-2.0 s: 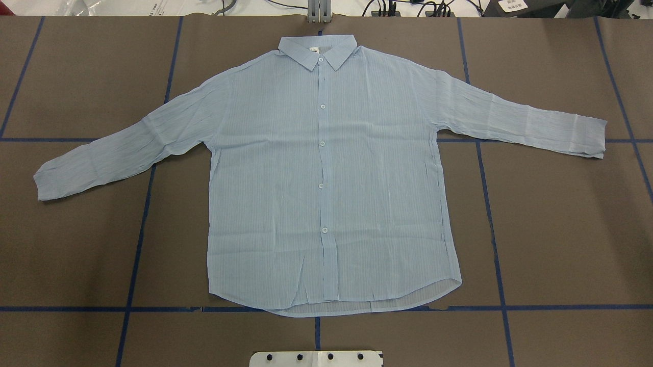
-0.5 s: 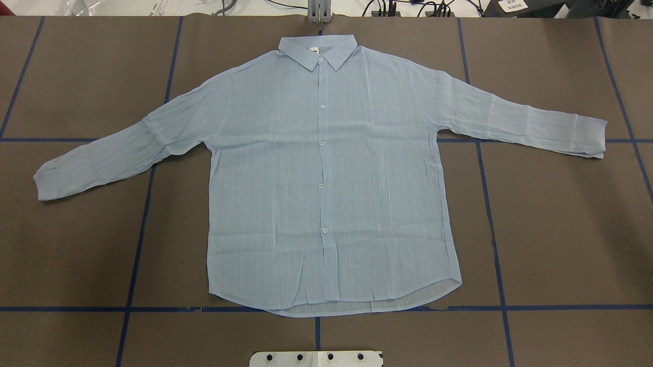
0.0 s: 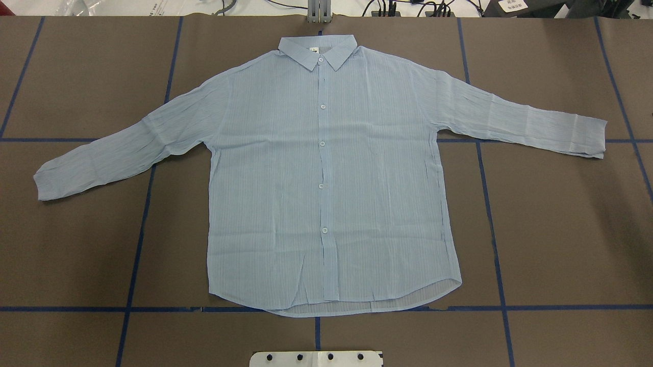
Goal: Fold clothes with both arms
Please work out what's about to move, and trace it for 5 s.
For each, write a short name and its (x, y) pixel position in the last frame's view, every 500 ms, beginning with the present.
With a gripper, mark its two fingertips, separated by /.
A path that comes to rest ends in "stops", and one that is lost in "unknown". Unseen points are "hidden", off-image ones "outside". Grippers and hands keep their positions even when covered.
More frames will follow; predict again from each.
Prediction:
robot's right gripper: outside (604, 133)/(637, 129) (591, 134)/(622, 130) (587, 139)/(618, 135) (590, 144)/(618, 141) (592, 146)/(619, 144) (590, 152)/(615, 149) (589, 152)/(611, 150) (594, 150)/(600, 149) (590, 141)/(592, 140) (565, 108)/(566, 108)

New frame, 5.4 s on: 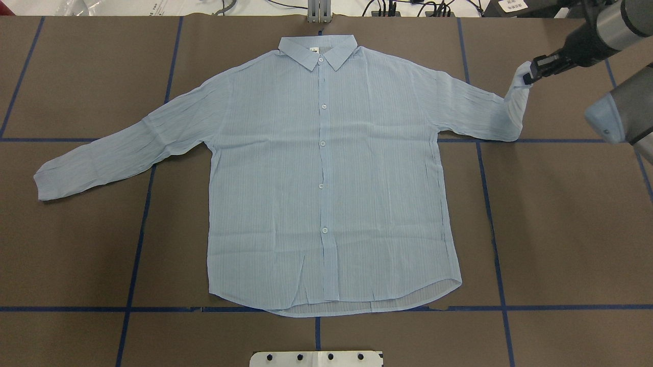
light blue button-up shirt: (322, 173) (312, 176) stops
robot's left gripper: outside outside outside outside outside outside outside outside outside/(29, 151) (27, 189)/(60, 175) (23, 196)/(53, 184)
robot's right gripper: (492, 75)/(493, 74) (372, 58)/(373, 58) (318, 65)/(319, 65) (300, 86)/(301, 86) (292, 98)/(293, 98) (269, 104)/(280, 101) (250, 105)/(286, 95) (279, 100)/(317, 94) (359, 97)/(399, 88) (430, 105)/(472, 93) (440, 109)/(482, 98)

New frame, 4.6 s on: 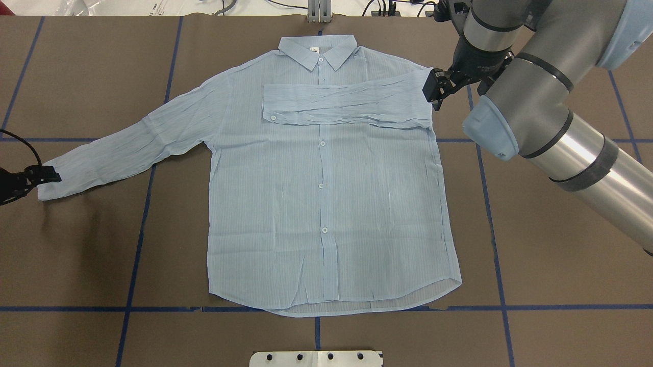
light blue button-up shirt: (309, 177) (309, 177) (309, 177) (309, 177) (309, 177) (309, 177) (309, 177) (311, 177) (318, 177) (323, 178) (327, 180)
robot's left gripper: (25, 191)/(58, 178) (23, 197)/(52, 186) (30, 199)/(51, 192) (33, 202)/(53, 195) (34, 202)/(51, 196) (41, 200)/(45, 198) (45, 197)/(45, 197) (61, 179)/(61, 179) (125, 131)/(125, 131) (189, 90)/(189, 90) (246, 58)/(246, 58)
robot's right gripper: (435, 107)/(477, 95) (440, 109)/(482, 98) (439, 110)/(480, 99) (437, 111)/(479, 100) (436, 112)/(477, 101) (436, 112)/(477, 101) (436, 112)/(478, 101) (439, 112)/(481, 102) (445, 115)/(487, 104) (453, 116)/(495, 106) (460, 121)/(500, 111)

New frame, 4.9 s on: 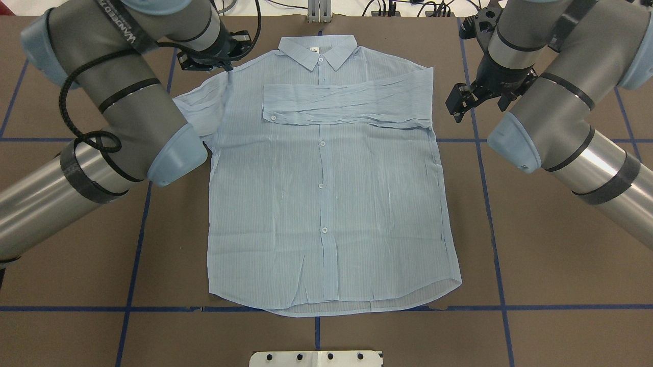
robot's left gripper: (231, 65)/(231, 65) (283, 50)/(283, 50) (305, 63)/(305, 63) (319, 71)/(319, 71) (331, 85)/(331, 85) (370, 126)/(370, 126) (390, 132)/(399, 128) (359, 132)/(394, 118) (321, 128)/(356, 115) (250, 144)/(288, 136) (207, 160)/(246, 154)
robot's right gripper: (458, 120)/(498, 109) (464, 124)/(505, 113) (467, 126)/(508, 116) (469, 128)/(510, 118) (469, 128)/(509, 117) (468, 124)/(509, 114) (481, 129)/(523, 120) (490, 128)/(531, 120) (498, 141)/(540, 135) (458, 174)/(499, 174) (432, 228)/(474, 229)

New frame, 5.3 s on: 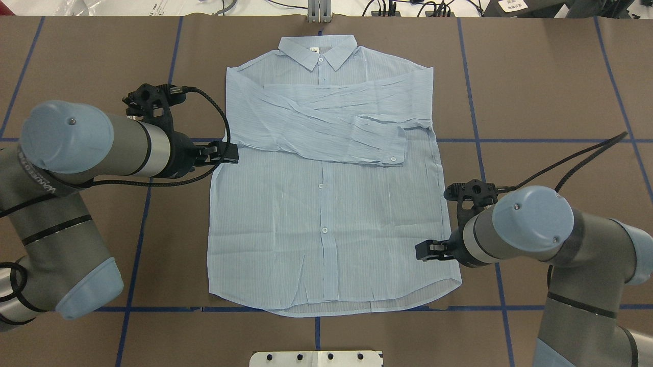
robot's left gripper: (195, 165)/(235, 158) (194, 167)/(234, 160) (195, 167)/(235, 160) (194, 167)/(234, 160) (194, 167)/(234, 160) (193, 167)/(233, 160) (194, 167)/(234, 160) (194, 167)/(234, 160) (193, 167)/(233, 160) (190, 177)/(229, 168) (200, 236)/(239, 224)
robot's right gripper: (426, 255)/(467, 255) (441, 269)/(480, 267) (441, 271)/(480, 270) (441, 272)/(475, 271) (442, 274)/(471, 273) (444, 278)/(467, 277) (445, 279)/(466, 279) (450, 280)/(463, 279) (455, 280)/(456, 280) (451, 276)/(451, 276) (451, 271)/(451, 271)

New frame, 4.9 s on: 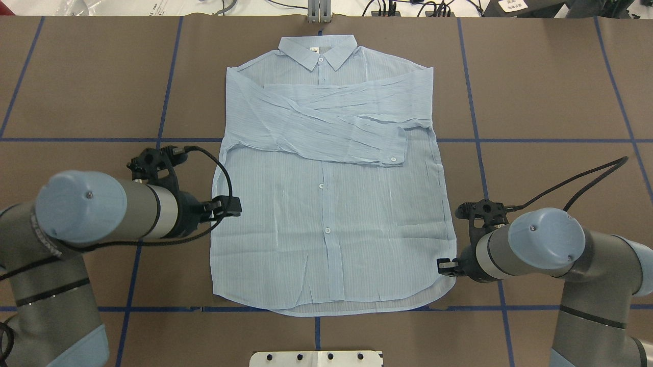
robot's left gripper: (197, 220)/(236, 208) (203, 277)/(242, 263) (193, 289)/(233, 274) (184, 291)/(223, 276) (177, 296)/(218, 281) (175, 303)/(216, 288) (179, 306)/(220, 291) (187, 308)/(227, 295) (193, 307)/(227, 295) (196, 305)/(225, 295) (199, 304)/(226, 295)
robot's right gripper: (451, 273)/(451, 273) (450, 267)/(451, 267) (451, 264)/(451, 264) (450, 262)/(450, 262) (450, 262)/(451, 262) stops

